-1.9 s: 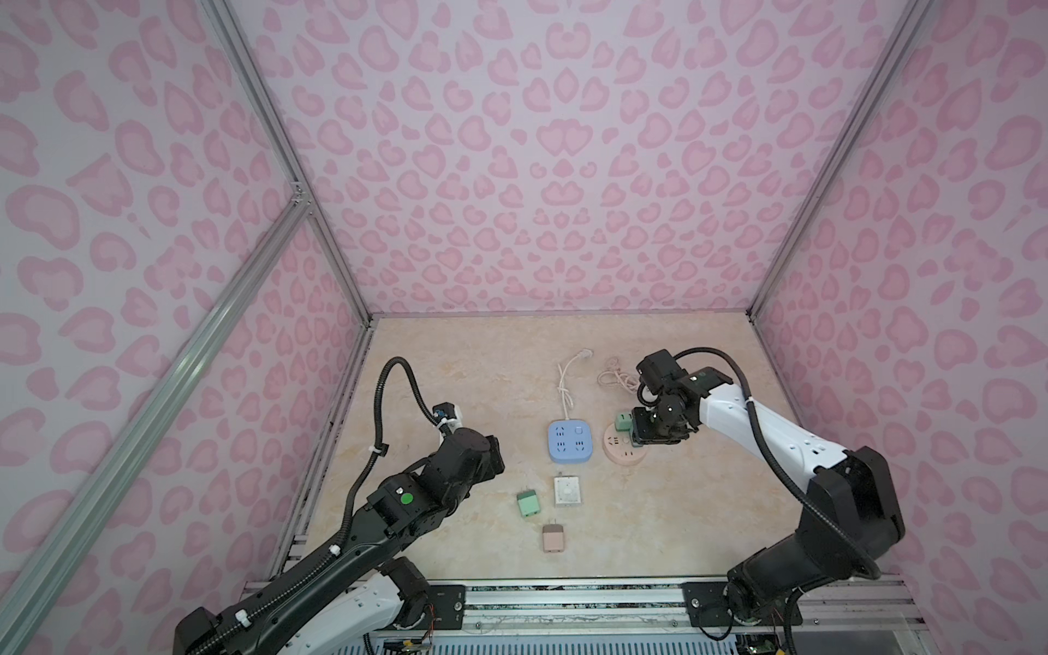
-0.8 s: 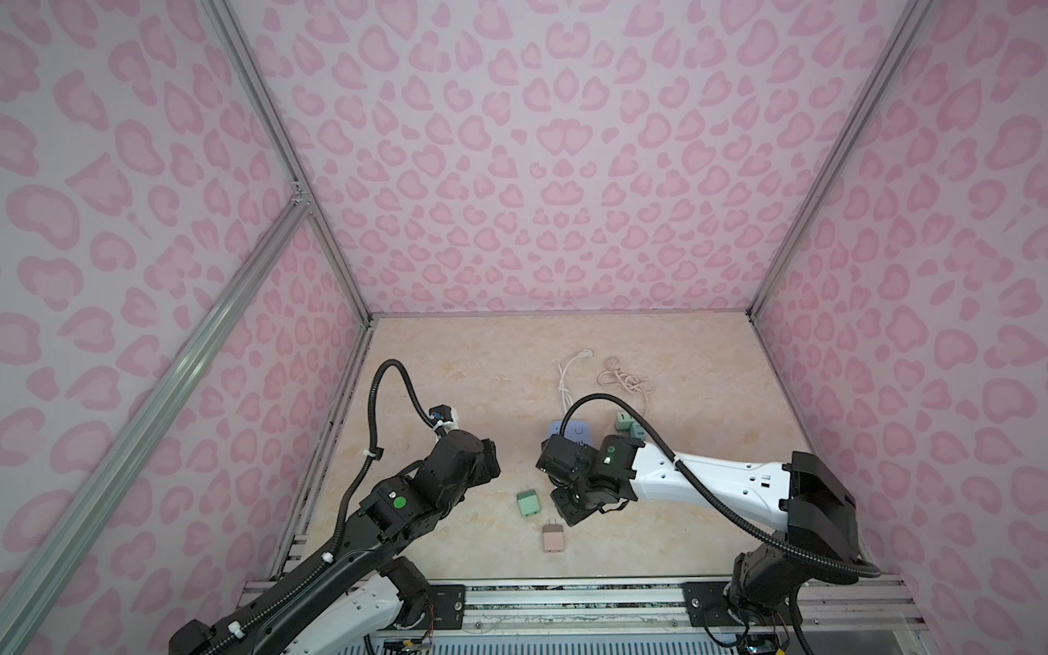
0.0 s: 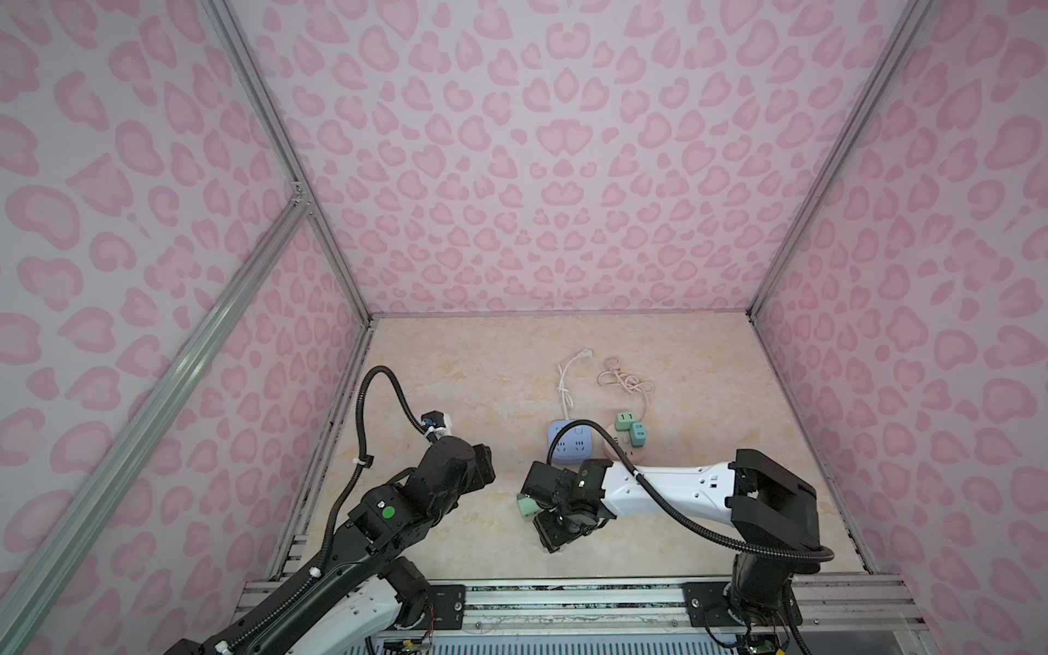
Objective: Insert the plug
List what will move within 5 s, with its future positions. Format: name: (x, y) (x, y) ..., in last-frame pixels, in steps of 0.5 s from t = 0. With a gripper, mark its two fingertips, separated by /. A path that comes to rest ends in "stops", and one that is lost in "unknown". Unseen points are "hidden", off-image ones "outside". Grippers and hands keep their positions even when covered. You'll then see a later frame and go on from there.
pink plug: hidden hidden hidden hidden hidden (582, 482) (580, 480) (578, 478) (574, 464) (567, 422) (563, 380)
robot's left gripper: (454, 460)/(489, 450) (455, 463)/(489, 452) (458, 467)/(491, 456) (484, 467)/(515, 459) (536, 472)/(560, 465) (556, 480)/(576, 474) (570, 484)/(586, 480) (579, 484)/(585, 483) (566, 467)/(575, 466) (553, 411)/(561, 407) (552, 380)/(556, 375)
robot's right gripper: (544, 543)/(568, 529) (545, 546)/(566, 534) (558, 545)/(571, 537) (573, 519)/(586, 511) (586, 506)/(598, 496) (582, 498)/(593, 488) (579, 496)/(590, 485) (578, 498)/(589, 487) (575, 483)/(596, 465) (601, 426)/(624, 422) (597, 395)/(613, 397)

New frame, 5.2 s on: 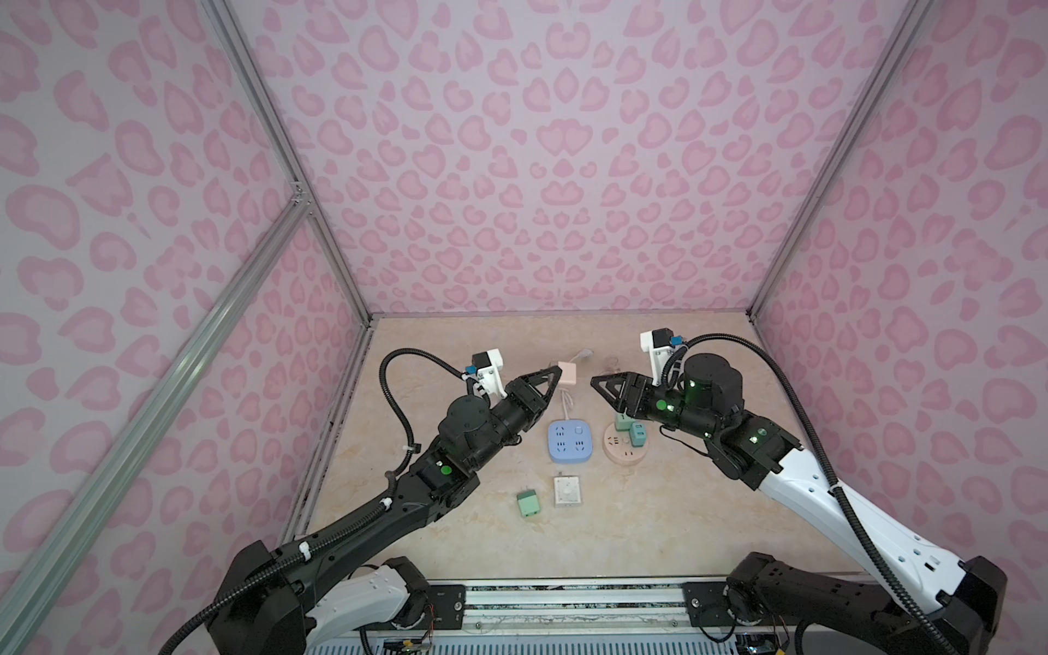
pink plug: (567, 373) (578, 375) (581, 372) (580, 367) (583, 380) (611, 406) (630, 422) (634, 426) hidden hidden hidden
robot's left gripper: (557, 376)/(560, 370) (569, 378)/(571, 373) (578, 379)/(579, 373) (578, 376)/(579, 371) (558, 390)/(567, 372) (462, 426)/(497, 413) (443, 444)/(481, 433) (459, 446)/(495, 436) stops
robot's right gripper: (592, 381)/(605, 384) (587, 374)/(595, 378) (585, 371)/(589, 375) (582, 366)/(584, 370) (583, 373)/(584, 376) (604, 396)/(610, 398) (637, 413)/(645, 413) (631, 421)/(639, 421) (621, 420)/(629, 420) stops

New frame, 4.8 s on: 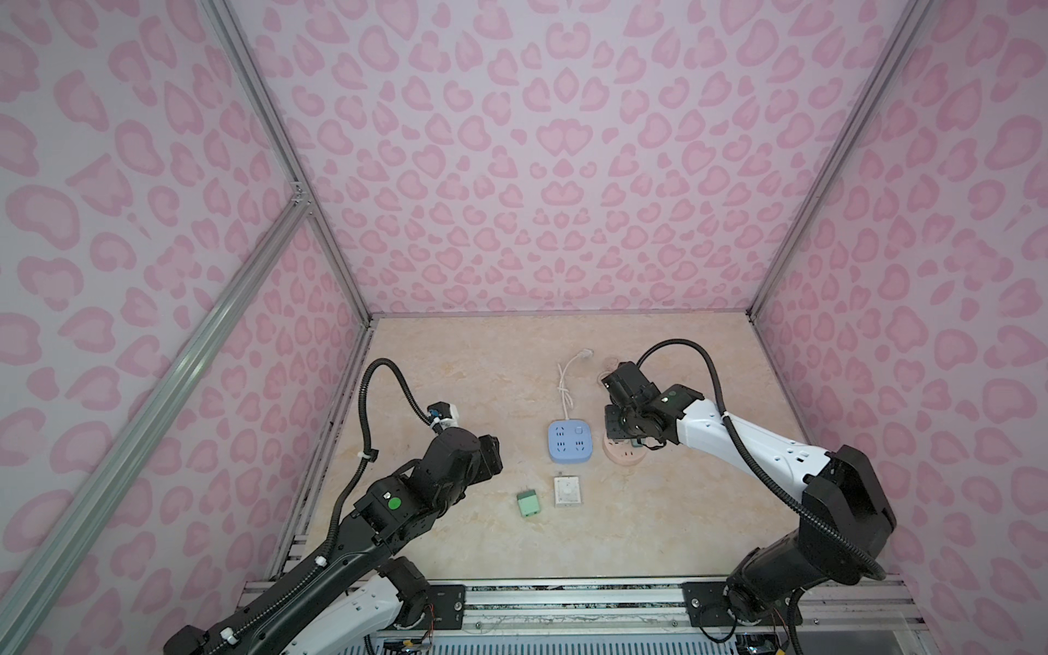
robot's right gripper: (615, 423)/(623, 422) (613, 426)/(621, 425) (614, 429)/(622, 428) (615, 428)/(623, 427) (616, 429)/(623, 429) (615, 432)/(623, 432) (613, 430)/(621, 429) (614, 433)/(621, 432) (614, 441)/(626, 440) (618, 437)/(633, 436) (592, 440)/(608, 436)

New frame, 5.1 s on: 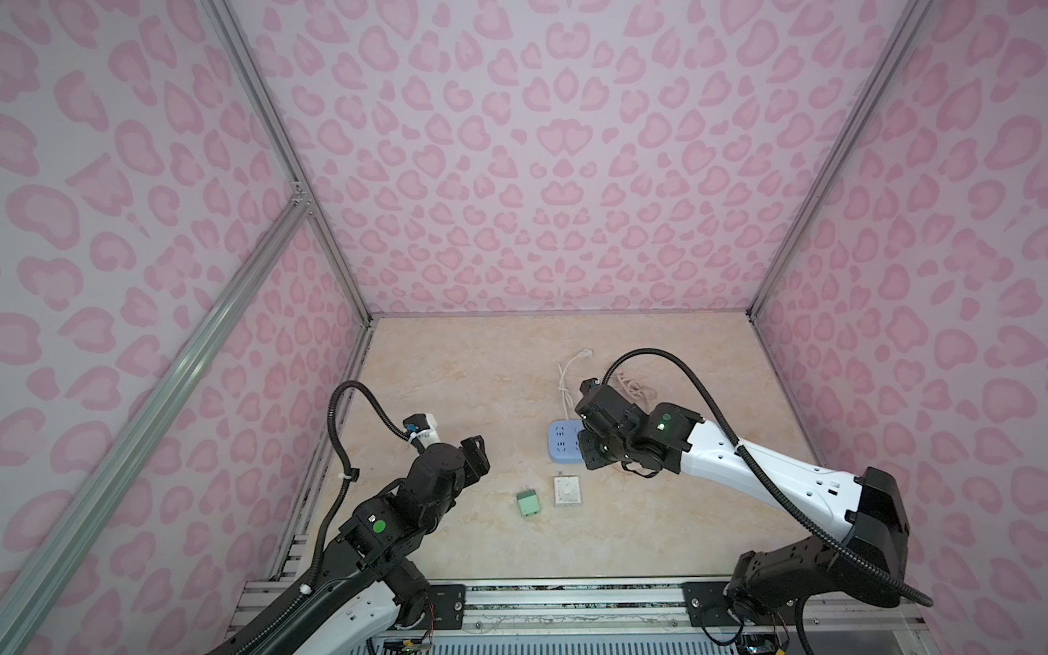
light green plug: (527, 503) (527, 503) hidden hidden hidden hidden hidden (557, 477) stops
robot's left gripper: (449, 454)/(481, 439) (441, 458)/(471, 443) (437, 460)/(466, 441) (443, 463)/(470, 444) (444, 466)/(471, 447) (446, 466)/(472, 447) (450, 467)/(474, 450) (484, 466)/(503, 454) (527, 461)/(542, 452) (541, 467)/(553, 459) (545, 471)/(556, 465)
robot's right gripper: (582, 446)/(598, 441) (529, 485)/(554, 472) (520, 503)/(541, 491) (519, 508)/(539, 498) (518, 512)/(536, 503) (519, 512)/(535, 503) (519, 511)/(533, 503) (552, 490)/(563, 482) (561, 482)/(572, 472) (557, 482)/(568, 471) (550, 482)/(561, 469)

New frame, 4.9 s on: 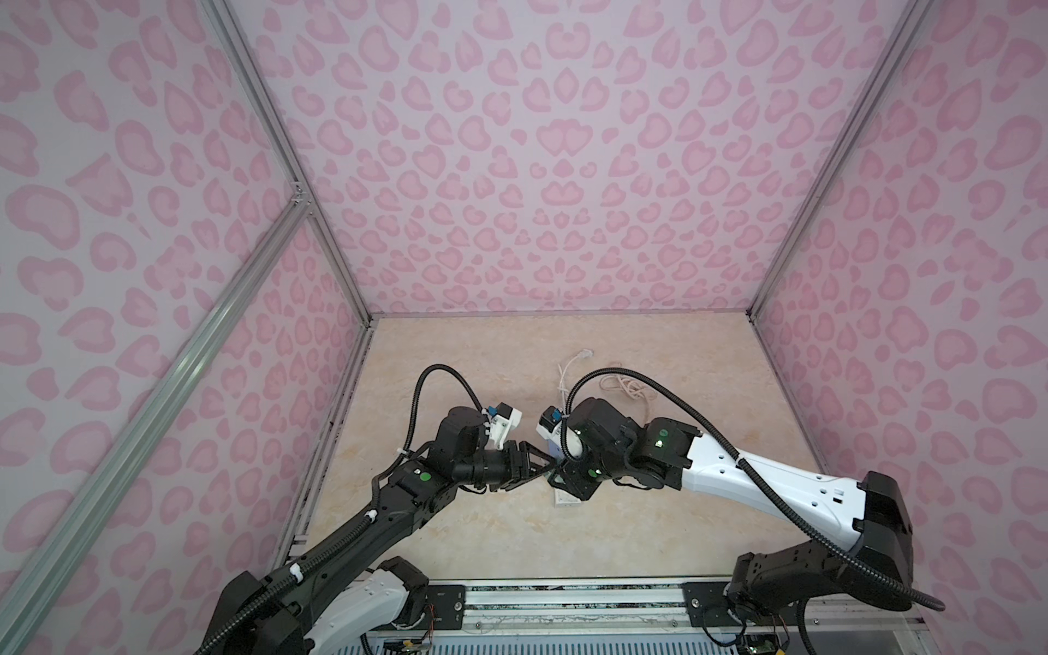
light green plug: (553, 470) (552, 470) (553, 456) (551, 438) (546, 423) (547, 419) (547, 416) (547, 415) (542, 418) (555, 408) (567, 407)
robot's left gripper: (544, 471)/(556, 464) (549, 472)/(556, 468) (546, 464)/(553, 460) (537, 440)/(542, 432) (539, 426)/(540, 416) (541, 423)/(541, 413) (541, 420)/(541, 410) (542, 421)/(542, 410) (531, 426)/(537, 395) (452, 445)/(483, 426) (451, 459)/(482, 443)
robot's right gripper: (551, 480)/(562, 468) (548, 481)/(559, 469) (548, 475)/(565, 457) (568, 438)/(588, 422) (554, 430)/(568, 410) (548, 432)/(560, 412) (546, 430)/(557, 412) (544, 424)/(552, 410) (542, 424)/(549, 413) (557, 411)/(568, 406) (569, 404)/(582, 400)

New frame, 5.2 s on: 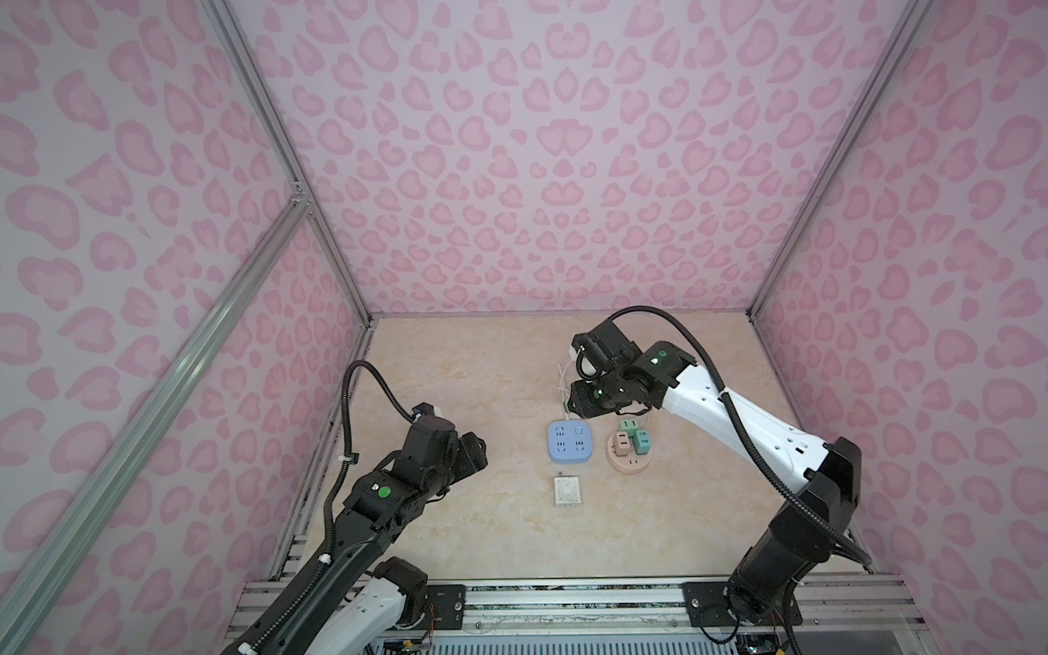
light green plug: (571, 406) (575, 421) (573, 418) (569, 414) (567, 411) (565, 411) (563, 413) (563, 415) (562, 418) (562, 423) (560, 428)
robot's right gripper: (572, 406)/(586, 402) (570, 420)/(583, 417) (567, 416)/(581, 414) (564, 411)/(578, 410) (563, 408)/(577, 407) (559, 410)/(574, 409) (558, 413)/(572, 411) (558, 413)/(572, 412) (558, 416)/(572, 415) (555, 423)/(569, 421) (555, 428)/(568, 426)

